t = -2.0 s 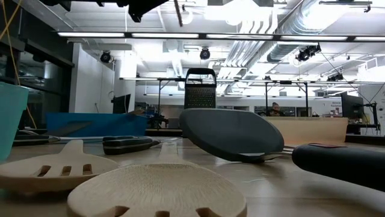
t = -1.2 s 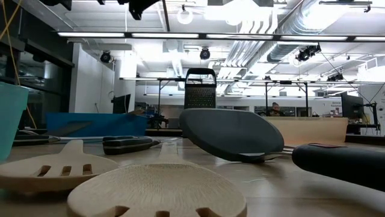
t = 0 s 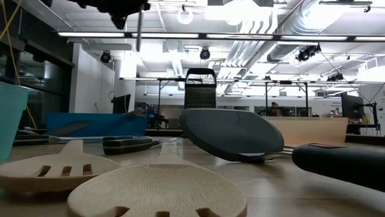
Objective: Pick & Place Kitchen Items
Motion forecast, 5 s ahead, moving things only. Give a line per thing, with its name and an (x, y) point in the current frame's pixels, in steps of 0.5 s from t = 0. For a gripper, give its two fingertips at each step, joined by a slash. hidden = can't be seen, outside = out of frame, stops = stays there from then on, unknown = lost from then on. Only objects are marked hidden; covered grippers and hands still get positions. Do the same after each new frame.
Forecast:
green spatula with wooden handle: (141, 13) (110, 19) (69, 16) (35, 12) (31, 37) (26, 42) (26, 47) (26, 58) (26, 69) stops
robot's left gripper: (147, 6)/(146, 2) (105, 35)/(103, 30) (11, 31)/(6, 22) outside outside outside outside outside outside (54, 60)/(35, 37) (110, 72)/(104, 64)
robot's right gripper: outside outside outside/(218, 10) outside/(223, 17) outside/(223, 17) (221, 1)/(223, 18) (222, 3)/(224, 20) (224, 5)/(226, 22) (227, 7)/(227, 23) (246, 25)/(245, 38) (262, 53)/(257, 65)

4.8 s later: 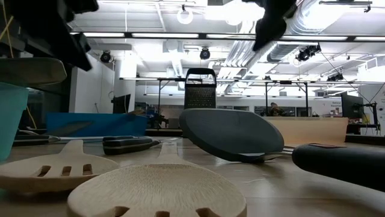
gray serving spoon with black handle: (284, 149) (284, 149) (284, 149) (284, 149) (284, 149) (284, 149) (284, 149) (280, 142) (266, 113) (250, 83) (210, 44)
robot's left gripper: (95, 69)/(85, 57) (122, 76)/(120, 71) (128, 74)/(127, 69) (128, 74)/(128, 69) (128, 74)/(128, 69) (128, 73)/(128, 69) (128, 74)/(128, 69) (128, 74)/(128, 69) (128, 74)/(128, 69) (137, 63)/(137, 55) (153, 47)/(152, 35)
robot's right gripper: (259, 39)/(256, 51) (259, 59)/(252, 73) (261, 91)/(259, 106) (259, 96)/(262, 116) (251, 112)/(255, 134) (250, 100)/(249, 126) (236, 114)/(236, 133) (233, 125)/(233, 130) (224, 97)/(224, 97) (219, 44)/(219, 44) (219, 19)/(219, 19)

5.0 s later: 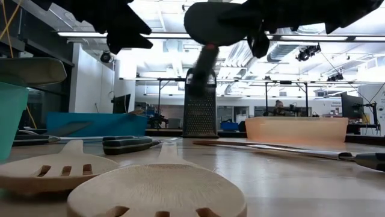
gray serving spoon with black handle: (211, 43) (202, 47) (201, 47) (197, 45) (192, 43) (191, 46) (184, 43) (180, 42) (170, 39) (154, 21) hidden
robot's left gripper: (152, 47)/(151, 35) (176, 49)/(177, 44) (178, 54)/(184, 51) (175, 52)/(183, 52) (172, 57)/(179, 58) (171, 64)/(174, 64) (161, 58)/(163, 58) (150, 56)/(151, 55) (138, 45)/(139, 43) (107, 27)/(105, 21) outside
robot's right gripper: (219, 19)/(219, 19) (222, 26)/(222, 26) (225, 29)/(225, 29) (220, 25)/(220, 25) (220, 23)/(220, 23) (219, 25)/(219, 25) (217, 20)/(218, 22) (218, 3)/(221, 13) outside/(235, 13) outside/(240, 15) outside/(241, 15)

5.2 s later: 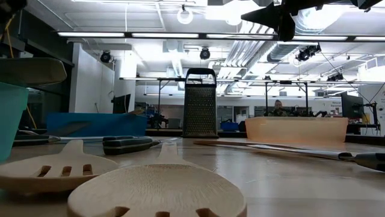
green spatula with wooden handle: (26, 72) (26, 72) (26, 75) (28, 80) stops
gray serving spoon with black handle: hidden hidden (32, 26) (16, 24) (15, 41) (13, 57) (6, 37) (5, 33) stops
teal plastic bin: (10, 121) (10, 121) (11, 121) (15, 121) stops
robot's left gripper: outside outside outside outside outside outside outside outside (63, 28)/(37, 0) (109, 21)/(102, 4) (139, 17)/(133, 1)
robot's right gripper: outside/(241, 16) (239, 1)/(241, 18) (239, 3)/(241, 20) (239, 3)/(241, 20) (239, 3)/(241, 20) (239, 4)/(241, 21) (239, 4)/(241, 21) (240, 12)/(243, 27) (243, 16)/(245, 33) (255, 28)/(258, 45) (296, 44)/(302, 61)

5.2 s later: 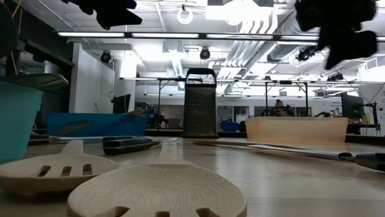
red spatula with wooden handle: hidden hidden hidden hidden hidden hidden hidden (373, 139) (356, 88) (300, 69) (244, 48)
robot's left gripper: (141, 21)/(136, 7) (143, 24)/(137, 11) (142, 25)/(137, 12) (142, 25)/(136, 12) (141, 27)/(135, 14) (141, 27)/(135, 14) (139, 30)/(132, 17) (140, 35)/(134, 22) (144, 38)/(138, 24) (167, 41)/(164, 23) (184, 37)/(186, 18)
robot's right gripper: (321, 50)/(328, 68) outside outside outside outside outside outside outside (348, 87)/(351, 90) (276, 44)/(278, 48) (231, 18)/(232, 22)

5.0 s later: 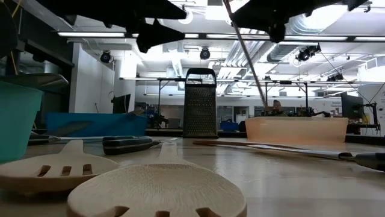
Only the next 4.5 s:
red spatula with wooden handle: (244, 48) (206, 35) (184, 34) (175, 37) (173, 41) (163, 42) (121, 35) (78, 28) (56, 18) (46, 7)
robot's left gripper: (184, 37)/(186, 18) (192, 41)/(195, 23) (192, 43)/(195, 25) (191, 46)/(193, 34) (190, 46)/(190, 43) (185, 46)/(185, 43) (156, 37)/(156, 33) (117, 27)/(115, 23) (61, 22)/(58, 17) outside
robot's right gripper: (231, 18)/(232, 22) (204, 3)/(204, 7) outside/(182, 1) outside/(178, 3) (178, 3)/(177, 7) (187, 4)/(183, 25) (202, 25)/(201, 44) (203, 23)/(204, 43) stops

